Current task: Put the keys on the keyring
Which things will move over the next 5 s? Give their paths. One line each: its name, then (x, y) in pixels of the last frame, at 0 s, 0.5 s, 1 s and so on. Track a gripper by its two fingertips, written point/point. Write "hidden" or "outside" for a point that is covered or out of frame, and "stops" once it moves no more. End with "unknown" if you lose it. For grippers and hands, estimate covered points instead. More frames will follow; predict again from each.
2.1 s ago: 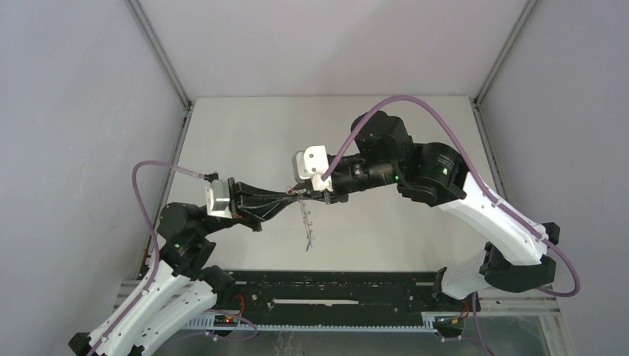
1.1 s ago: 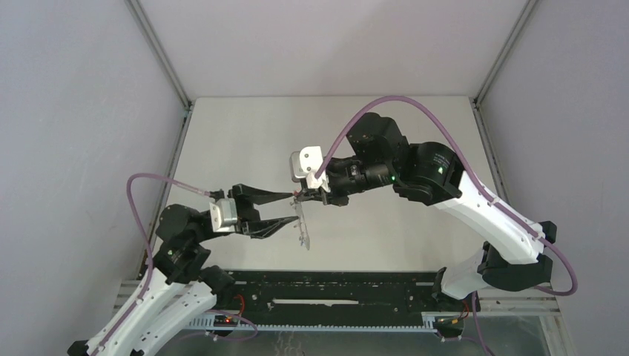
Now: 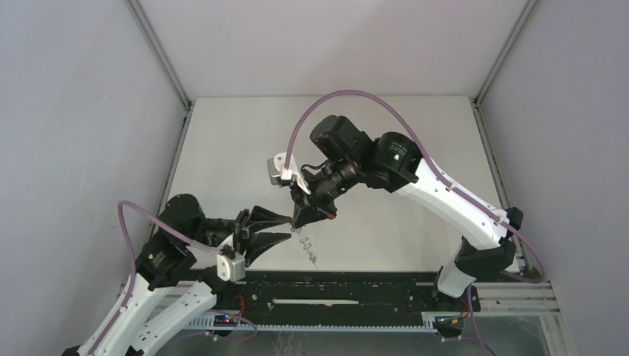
metal keyring plate: (306, 246) (301, 247) (303, 243) (301, 247) (297, 249) (296, 249) (299, 247) (298, 239) (298, 230) (300, 222) (304, 230)
key with red tag: (293, 224) (292, 225) (291, 220) (292, 224) (294, 228) (297, 229) (291, 223) (288, 205) (288, 198) (290, 204) (294, 211)
key with blue tag: (313, 261) (305, 270) (313, 255) (308, 267) (304, 275) (302, 272) (301, 267) (304, 265) (299, 255) (304, 234) (310, 253)
robot's left gripper: (292, 221)/(292, 235) (289, 225)/(289, 227) (287, 214)/(288, 226) (292, 220)/(291, 229) (291, 222)/(291, 227) (291, 220)/(291, 228) (291, 225)/(291, 225) (288, 214)/(288, 214) (289, 206)/(289, 206) (286, 200)/(287, 209) (288, 200)/(290, 213)
robot's right gripper: (294, 224)/(294, 224) (295, 220)/(295, 220) (294, 218)/(294, 218) (293, 226)/(293, 226) (292, 226)/(292, 226) (290, 225)/(290, 225) (290, 224)/(290, 224) (294, 210)/(294, 210) (298, 202)/(298, 202) (298, 198)/(298, 198) (298, 206)/(298, 206)

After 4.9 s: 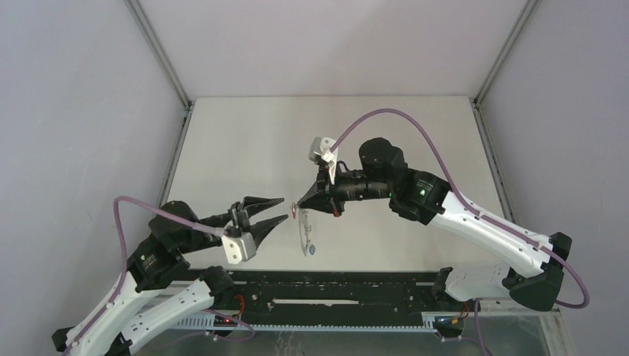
metal keyring plate: (305, 229) (302, 239) (298, 232) (298, 231) (298, 232) (298, 233) (297, 235) (298, 238) (306, 239) (308, 241) (301, 242)
key with red tag: (294, 210) (293, 214) (290, 212) (286, 213) (282, 216) (279, 218) (280, 218) (282, 217) (289, 215) (291, 216) (286, 220)
key with blue tag: (312, 250) (304, 274) (300, 260) (300, 254) (301, 251) (301, 248) (298, 249) (304, 259) (319, 262) (324, 264) (316, 261)
robot's left gripper: (286, 200)/(289, 214) (287, 200)/(290, 211) (293, 204)/(294, 214) (294, 210)/(294, 210) (292, 215)/(292, 215) (292, 217)/(292, 217) (292, 217)/(292, 217) (292, 216)/(292, 216) (286, 201)/(288, 217) (287, 192)/(290, 211) (288, 204)/(288, 212)
robot's right gripper: (298, 204)/(298, 204) (299, 210)/(299, 210) (297, 205)/(297, 205) (295, 207)/(295, 207) (299, 203)/(298, 182) (293, 219)/(292, 211) (295, 217)/(294, 212) (294, 215)/(294, 215) (299, 213)/(299, 213) (296, 210)/(296, 210) (292, 213)/(292, 213)

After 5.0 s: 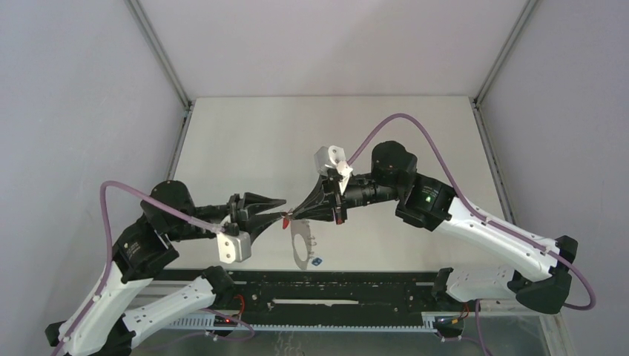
metal keyring plate: (302, 242) (297, 235) (294, 227) (303, 227) (304, 230) (298, 231) (302, 232) (296, 231) (302, 239) stops
key with red tag: (286, 220) (285, 215) (284, 211) (288, 207) (290, 211) (287, 213) (287, 214) (289, 218) stops
key with blue tag: (316, 262) (310, 254) (300, 256) (313, 252) (316, 250) (301, 254) (315, 254) (299, 257) (307, 262) (311, 255) (303, 255)
robot's left gripper: (287, 203)/(288, 212) (284, 209)/(284, 209) (285, 206)/(285, 216) (276, 194)/(279, 213) (287, 196)/(290, 213) (289, 201)/(291, 212) (291, 208)/(292, 214) (294, 217)/(294, 217) (299, 220)/(299, 220) (298, 219)/(298, 219) (296, 215)/(296, 215)
robot's right gripper: (292, 213)/(292, 213) (291, 206)/(291, 206) (289, 196)/(289, 196) (295, 197)/(295, 197) (296, 204)/(296, 204) (295, 205)/(295, 205) (292, 207)/(292, 207) (296, 209)/(296, 192) (293, 212)/(292, 202) (300, 217)/(299, 210) (301, 221)/(300, 208)

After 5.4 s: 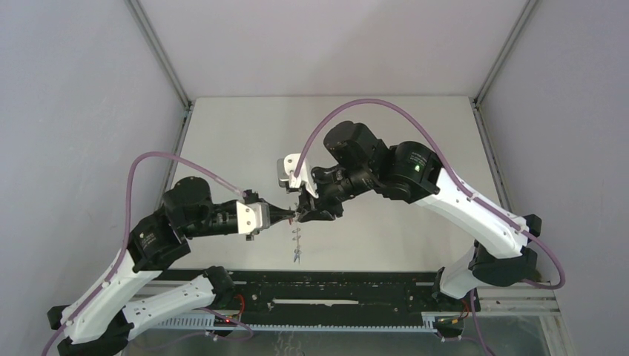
metal keyring plate: (297, 234) (295, 236) (300, 232) (293, 230) (295, 232) (290, 230) (287, 231) stops
key with red tag: (291, 219) (289, 217) (294, 213) (286, 203) (286, 208) (281, 209) (281, 209) (280, 208) stops
key with blue tag: (297, 256) (296, 258) (302, 253) (287, 257) (304, 256) (299, 247) (291, 251) (282, 255) stops
robot's left gripper: (296, 213)/(296, 213) (295, 213)/(295, 214) (292, 207)/(293, 215) (285, 199)/(287, 210) (280, 195)/(282, 209) (281, 204)/(282, 214) (283, 212)/(283, 213) (281, 205)/(282, 210) (281, 205)/(282, 213) (283, 202)/(283, 202) (284, 207)/(285, 209)
robot's right gripper: (299, 220)/(298, 213) (295, 214)/(295, 214) (303, 209)/(303, 209) (296, 205)/(296, 205) (293, 202)/(293, 202) (287, 206)/(287, 206) (287, 208)/(287, 208) (287, 204)/(287, 204) stops

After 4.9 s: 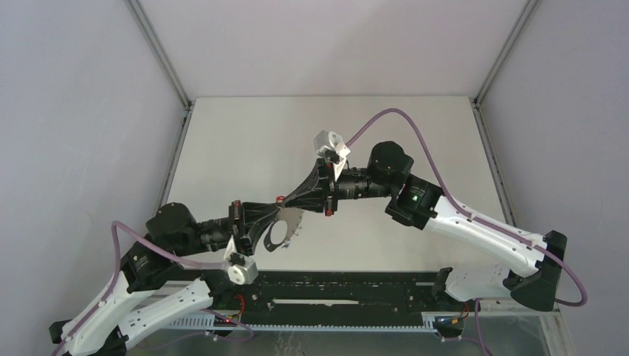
metal keyring plate: (283, 229) (290, 227) (292, 239) (296, 240) (299, 237) (297, 229) (295, 215) (299, 195) (307, 178) (306, 173) (302, 177)
key with red tag: (280, 201) (282, 209) (285, 223) (287, 228) (291, 228) (290, 221) (289, 202) (294, 181) (299, 172) stops
key with blue tag: (286, 246) (294, 239) (295, 264) (299, 264) (303, 257) (300, 248) (296, 238) (303, 223) (310, 193) (301, 188) (299, 194)
robot's left gripper: (285, 208)/(285, 208) (283, 204)/(284, 216) (280, 197)/(284, 212) (290, 211)/(291, 213) (289, 211)/(290, 222) (290, 212)/(290, 212) (293, 194)/(293, 194) (294, 171)/(294, 171) (296, 159)/(296, 159) (292, 158)/(292, 158) (290, 160)/(290, 160)
robot's right gripper: (282, 202)/(282, 202) (290, 200)/(290, 200) (292, 207)/(292, 207) (291, 210)/(291, 210) (292, 209)/(292, 209) (292, 211)/(292, 211) (295, 212)/(300, 180) (311, 188)/(329, 167) (304, 195)/(321, 177) (307, 187)/(320, 173) (316, 189)/(334, 169)

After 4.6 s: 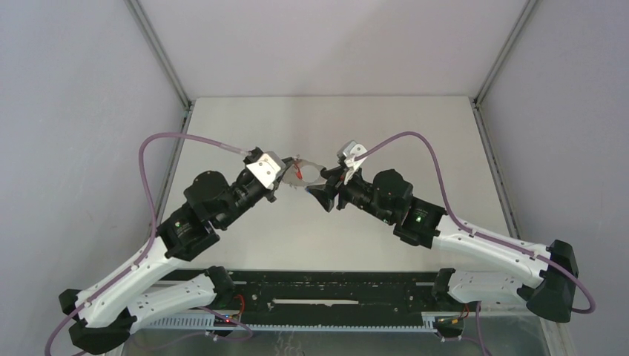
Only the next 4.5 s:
metal keyring plate: (305, 173) (300, 178) (302, 177) (308, 166) (293, 180) (310, 182) (318, 183) stops
key with red tag: (299, 171) (297, 174) (299, 169) (301, 151) (282, 160) (301, 156) (314, 154) stops
key with blue tag: (297, 189) (300, 196) (304, 209) (310, 202) (290, 213) (305, 212) (313, 212) stops
robot's left gripper: (292, 159)/(292, 159) (290, 160)/(290, 160) (280, 148)/(299, 167) (227, 127)/(258, 140) (205, 165)/(235, 172) (213, 169)/(241, 176) (216, 165)/(243, 168) (214, 170)/(240, 169) (209, 178)/(236, 175) (208, 172)/(235, 169)
robot's right gripper: (308, 187)/(321, 174) (314, 191)/(332, 170) (309, 192)/(309, 192) (330, 181)/(330, 181) (304, 176)/(304, 176) (322, 182)/(325, 183) (353, 165)/(376, 167) (421, 169)/(449, 175) (430, 172)/(456, 180) (423, 172)/(449, 178)

